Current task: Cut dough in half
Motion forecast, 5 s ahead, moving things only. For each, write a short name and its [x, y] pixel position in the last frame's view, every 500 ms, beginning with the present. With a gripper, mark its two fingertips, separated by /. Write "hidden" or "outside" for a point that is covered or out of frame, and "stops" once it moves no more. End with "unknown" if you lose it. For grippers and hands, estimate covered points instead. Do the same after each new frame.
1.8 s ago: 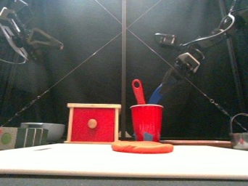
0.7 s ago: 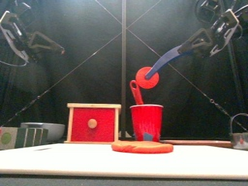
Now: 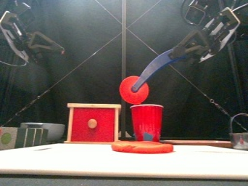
blue and red wheel cutter: [149, 73] [122, 99] [114, 103] [106, 107] [100, 111] [105, 113] [111, 115] [120, 117] [133, 118] [146, 120] [171, 121]
right gripper: [170, 56]/[171, 56] [143, 76]/[145, 75] [138, 80]/[140, 79] [133, 83]/[135, 82] [131, 88]/[133, 87] [139, 97]/[141, 96] [147, 102]/[147, 100] [157, 108]/[157, 106] [172, 113]/[170, 111] [186, 118]/[183, 116] [212, 122]/[207, 119]

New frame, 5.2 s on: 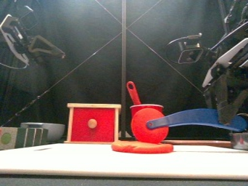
blue and red wheel cutter: [183, 121] [193, 120] [183, 115] [175, 115] [169, 115] [163, 115] [160, 115] [159, 115] [159, 115] [159, 115] [154, 115]
left gripper: [64, 56]/[62, 57] [64, 56]/[62, 57] [73, 54]/[71, 56] [96, 59]/[92, 62] [121, 69]/[117, 77] [146, 80]/[141, 93] [156, 89]/[150, 100] [162, 98]/[155, 106] [164, 104]/[158, 109] [162, 109]/[158, 110] [155, 110]/[153, 110]
right gripper: [224, 124]/[218, 122] [235, 121]/[229, 119] [225, 114]/[219, 112] [216, 114]/[211, 112] [210, 114]/[205, 112] [205, 115]/[200, 113] [202, 115]/[198, 113] [200, 115]/[196, 112] [200, 114]/[196, 112] [200, 114]/[196, 112] [195, 113]/[191, 111]

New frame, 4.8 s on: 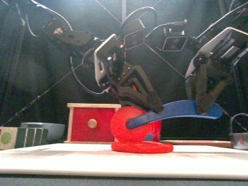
blue and red wheel cutter: [160, 115] [144, 113] [133, 112] [128, 114] [125, 118] [124, 120] [126, 116] [127, 116] [125, 121] [124, 124] [132, 124]
left gripper: [161, 111]/[158, 111] [146, 108]/[143, 108] [134, 107]/[132, 107] [130, 109]/[128, 109] [126, 112]/[125, 112] [126, 115]/[124, 115] [128, 110]/[126, 111] [128, 111]/[127, 111] [127, 116]/[125, 116] [126, 121]/[124, 121] [134, 121]/[132, 121]
right gripper: [201, 113]/[196, 111] [184, 111]/[182, 109] [173, 111]/[171, 109] [168, 114]/[167, 112] [164, 119]/[163, 117] [164, 122]/[162, 120] [165, 117]/[164, 115] [166, 117]/[164, 115] [164, 123]/[163, 120] [164, 128]/[162, 125] [171, 128]/[169, 125]

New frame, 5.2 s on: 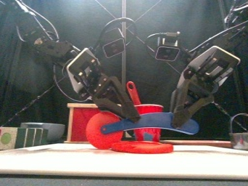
blue and red wheel cutter: [136, 124] [141, 126] [148, 126] [156, 126] [165, 126] [174, 127] [183, 127] [191, 126] [200, 125] [208, 123] [214, 121]
left gripper: [138, 120]/[136, 120] [143, 123]/[141, 123] [150, 123]/[148, 123] [159, 123]/[156, 123] [168, 124]/[165, 124] [176, 124]/[173, 124] [185, 125]/[182, 125] [193, 124]/[190, 124] [201, 123]/[197, 123] [207, 122]/[204, 122] [212, 120]/[209, 120]
right gripper: [176, 128]/[173, 125] [181, 131]/[179, 129] [189, 131]/[185, 128] [197, 131]/[194, 128] [207, 132]/[202, 129] [216, 133]/[211, 130] [225, 133]/[219, 130] [233, 131]/[227, 129] [240, 129]/[234, 127] [246, 125]/[241, 123] [247, 120]/[246, 119]

